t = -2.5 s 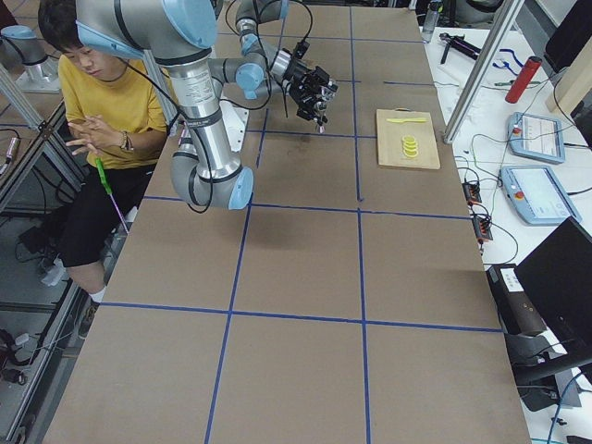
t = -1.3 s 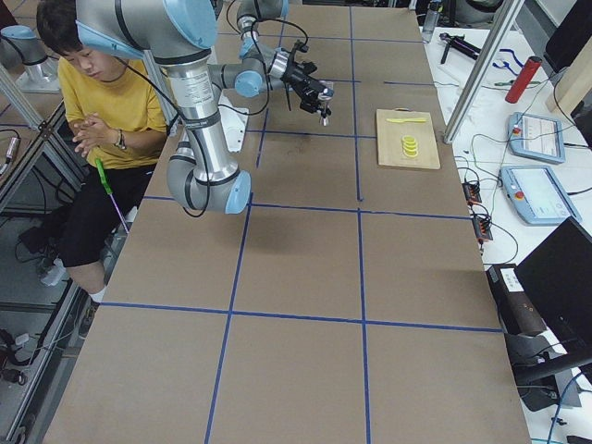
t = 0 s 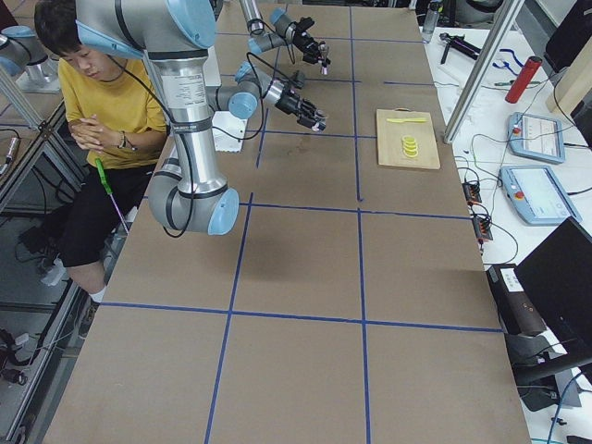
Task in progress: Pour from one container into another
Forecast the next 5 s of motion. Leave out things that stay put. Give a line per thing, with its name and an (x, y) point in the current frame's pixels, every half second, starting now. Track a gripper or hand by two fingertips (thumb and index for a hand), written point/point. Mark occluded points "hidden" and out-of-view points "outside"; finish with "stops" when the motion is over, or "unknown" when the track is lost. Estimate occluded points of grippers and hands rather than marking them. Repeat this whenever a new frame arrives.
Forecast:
metal jigger: (324, 59) (322, 47) (321, 34) (318, 36) (314, 39) (311, 43) (308, 47) (305, 51) (303, 54) stops
small clear glass cup: (318, 123) (313, 127) (307, 130) (305, 130) (302, 130) stops
robot's left gripper: (328, 68)/(325, 70) (329, 48)/(327, 50) (324, 42)/(323, 44) (317, 45)/(316, 46) (314, 45)/(313, 47) (313, 49)/(312, 51) (311, 53)/(310, 55) (308, 57)/(307, 59) (306, 61)/(305, 63) stops
robot's right gripper: (325, 122)/(325, 129) (324, 124)/(323, 130) (313, 129)/(314, 135) (306, 129)/(306, 135) stops

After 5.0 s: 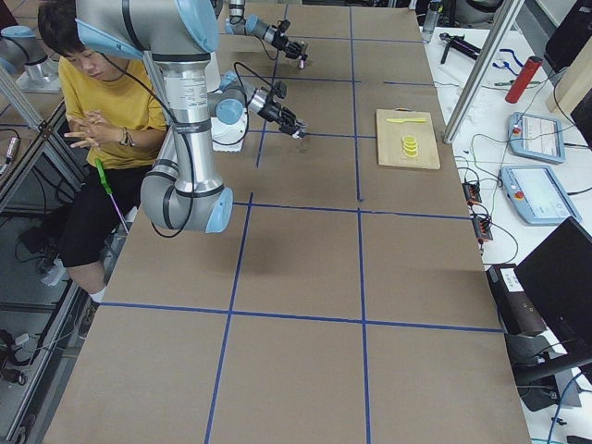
hand on the left: (96, 112)/(99, 144) (96, 111)/(99, 142) (96, 110)/(98, 140) (96, 109)/(99, 140) (96, 110)/(102, 142) (96, 109)/(101, 139) (96, 109)/(100, 136) stops
robot's left gripper: (305, 62)/(304, 64) (305, 63)/(303, 65) (305, 59)/(300, 67) (305, 58)/(299, 66) (304, 57)/(299, 66) (300, 55)/(294, 62) (293, 57)/(286, 64) (294, 49)/(287, 56) (298, 42)/(292, 47) (306, 35)/(301, 40) (318, 32)/(314, 38)

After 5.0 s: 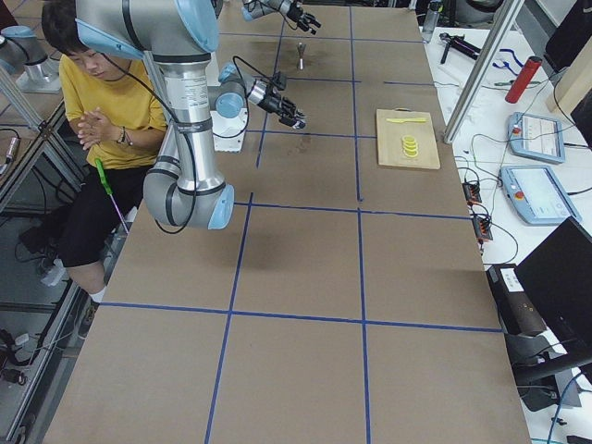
small clear glass cup: (299, 121) (303, 124) (307, 131) (311, 152) (315, 174) (315, 183) (315, 192) (314, 195) stops
hand on the left: (98, 109)/(99, 134) (98, 109)/(100, 133) (98, 109)/(100, 132) (99, 110)/(101, 132) (99, 110)/(102, 132) (98, 110)/(101, 133) (97, 111)/(101, 135) (95, 112)/(99, 134) (93, 117)/(97, 136) (108, 149)/(107, 166) (118, 170)/(113, 186)
hand on the right: (92, 113)/(80, 117) (92, 113)/(79, 117) (93, 113)/(78, 117) (93, 113)/(79, 118) (94, 114)/(80, 118) (94, 114)/(80, 119) (93, 115)/(80, 121) (92, 114)/(78, 120) (93, 110)/(77, 114) (107, 88)/(89, 88) (114, 76)/(94, 74)
robot's left gripper: (317, 32)/(312, 38) (338, 27)/(334, 36) (351, 17)/(345, 28) (361, 8)/(357, 18) stops
robot's right gripper: (304, 120)/(304, 127) (306, 117)/(306, 126) (314, 130)/(312, 140) (319, 155)/(318, 165) (323, 175)/(321, 185) (324, 191)/(322, 201) (323, 194)/(322, 204) (322, 193)/(320, 203) (322, 193)/(320, 203) (319, 187)/(316, 205) (318, 185)/(315, 203)

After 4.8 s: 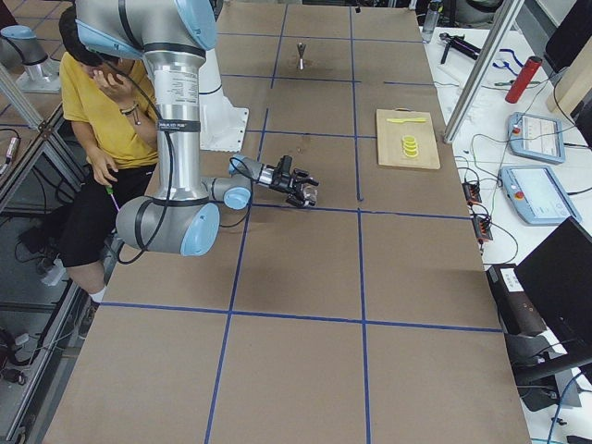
hand on the right: (117, 75)/(96, 71) (108, 77)/(90, 78) (100, 79)/(84, 84) (98, 76)/(81, 79) (96, 75)/(79, 77) (95, 74)/(78, 75) (93, 74)/(77, 74) outside outside outside outside
robot's left gripper: (359, 10)/(355, 18) (359, 10)/(355, 18) (359, 9)/(355, 18) (359, 10)/(355, 18) (359, 10)/(355, 18) (359, 10)/(355, 18) (354, 11)/(351, 18) (345, 11)/(342, 18) (343, 9)/(340, 17) (337, 17)/(333, 22) (333, 20)/(330, 24)
robot's right gripper: (318, 186)/(315, 204) (318, 184)/(315, 202) (315, 184)/(312, 201) (302, 179)/(301, 197) (290, 184)/(290, 202) (288, 203)/(289, 223) (301, 227)/(302, 247) (324, 251)/(330, 274) (347, 263)/(356, 289) (348, 267)/(361, 294) (343, 268)/(357, 296)

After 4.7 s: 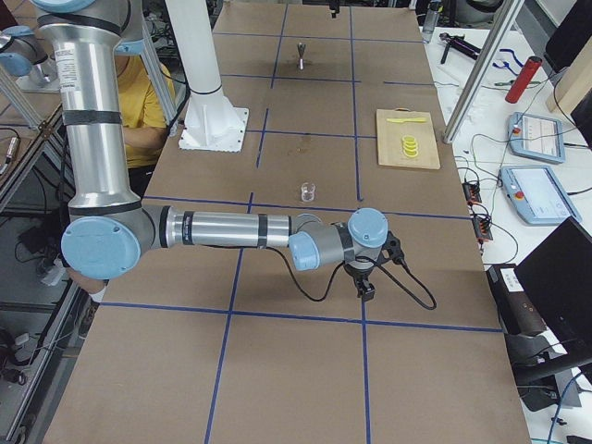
robot's left gripper: (335, 19)/(331, 24) (333, 18)/(330, 22) (335, 2)/(333, 10) outside/(335, 8) outside/(336, 6) (334, 1)/(332, 8) stops
robot's right gripper: (347, 267)/(360, 294) (344, 267)/(357, 295) (337, 273)/(350, 302) (340, 274)/(353, 302) (340, 274)/(354, 302) (340, 274)/(353, 302) (339, 276)/(353, 304) (340, 278)/(353, 305) (343, 274)/(358, 301) (349, 267)/(362, 296) (346, 267)/(360, 296)

